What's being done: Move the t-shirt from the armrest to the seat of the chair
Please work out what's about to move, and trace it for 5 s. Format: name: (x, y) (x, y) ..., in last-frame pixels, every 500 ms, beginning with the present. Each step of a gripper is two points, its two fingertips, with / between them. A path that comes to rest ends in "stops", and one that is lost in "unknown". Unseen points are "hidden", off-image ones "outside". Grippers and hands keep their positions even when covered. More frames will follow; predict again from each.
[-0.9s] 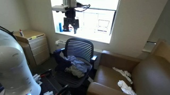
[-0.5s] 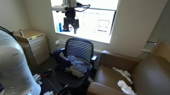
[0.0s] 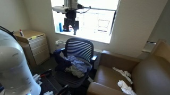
gripper: (75, 35)/(68, 32) (58, 55)/(52, 49) (57, 57)/(53, 51) (52, 56)/(51, 51) (51, 55)/(50, 50) (59, 55)/(61, 50) (61, 56)/(63, 52) (61, 58)/(64, 53) (55, 59)/(56, 55) (56, 59)/(57, 56) (58, 58)/(58, 57)

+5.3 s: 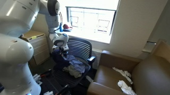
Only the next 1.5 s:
navy t-shirt: (60, 60) (63, 55) (65, 50) (67, 44)
gripper: (61, 56)/(61, 56) (64, 41)/(65, 40) (67, 27)/(67, 27) (72, 26)/(72, 26)

